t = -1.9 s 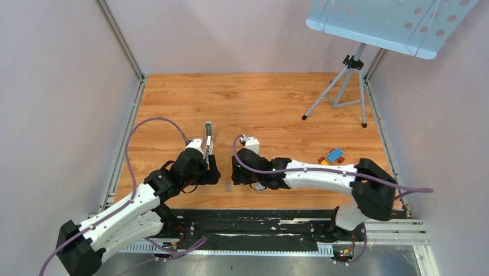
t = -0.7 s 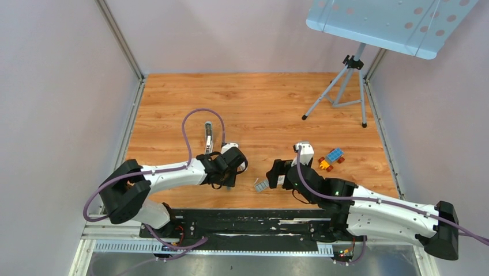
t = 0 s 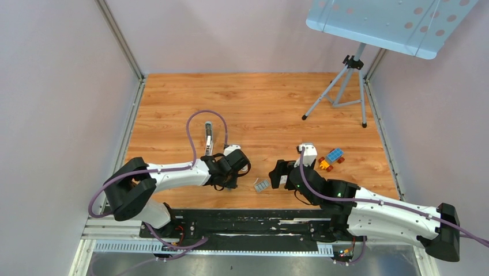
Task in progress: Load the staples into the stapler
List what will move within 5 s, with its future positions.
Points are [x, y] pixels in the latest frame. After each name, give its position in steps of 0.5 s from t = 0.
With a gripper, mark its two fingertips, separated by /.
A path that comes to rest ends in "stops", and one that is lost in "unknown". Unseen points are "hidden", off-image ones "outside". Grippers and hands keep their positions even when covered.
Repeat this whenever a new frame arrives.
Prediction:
robot's left gripper: [229, 183]/[234, 184] [228, 184]/[233, 185] [229, 184]/[232, 185] [230, 175]/[233, 175] [210, 144]/[212, 144] [204, 144]/[206, 144] [205, 148]/[207, 148] stops

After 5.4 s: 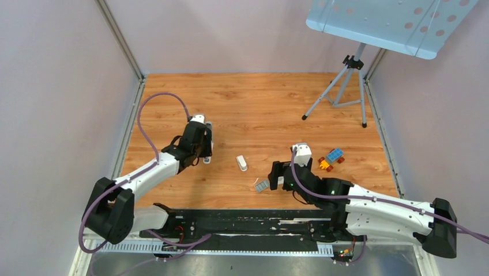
robot's left gripper: [201, 148]/[210, 148] [199, 151]/[207, 147] [200, 154]/[204, 152] [201, 158]/[205, 156] [202, 158]/[205, 156] [204, 156]/[206, 155] [204, 155]/[206, 154] [203, 155]/[206, 154] [195, 159]/[202, 156] stops
robot's right gripper: [269, 175]/[291, 172] [243, 141]/[258, 137] [207, 125]/[217, 120] [205, 120]/[212, 118] [204, 124]/[209, 122] [207, 127]/[211, 125] [206, 139]/[211, 136] [208, 145]/[214, 141] [209, 141]/[217, 139] [208, 152]/[215, 151] [207, 153]/[213, 152]

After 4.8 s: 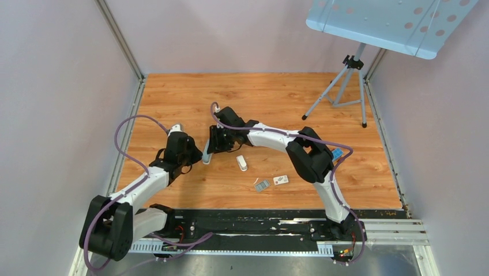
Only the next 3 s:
robot's left gripper: [198, 154]/[201, 153] [197, 163]/[200, 161] [192, 155]/[198, 152] [177, 132]/[196, 126] [193, 141]/[210, 143] [196, 151]/[212, 156] [195, 151]/[211, 156]
robot's right gripper: [208, 153]/[214, 153] [208, 152]/[213, 152] [208, 152]/[213, 152] [207, 141]/[225, 137] [263, 152]/[284, 144] [286, 165]/[306, 158] [289, 164]/[310, 159]

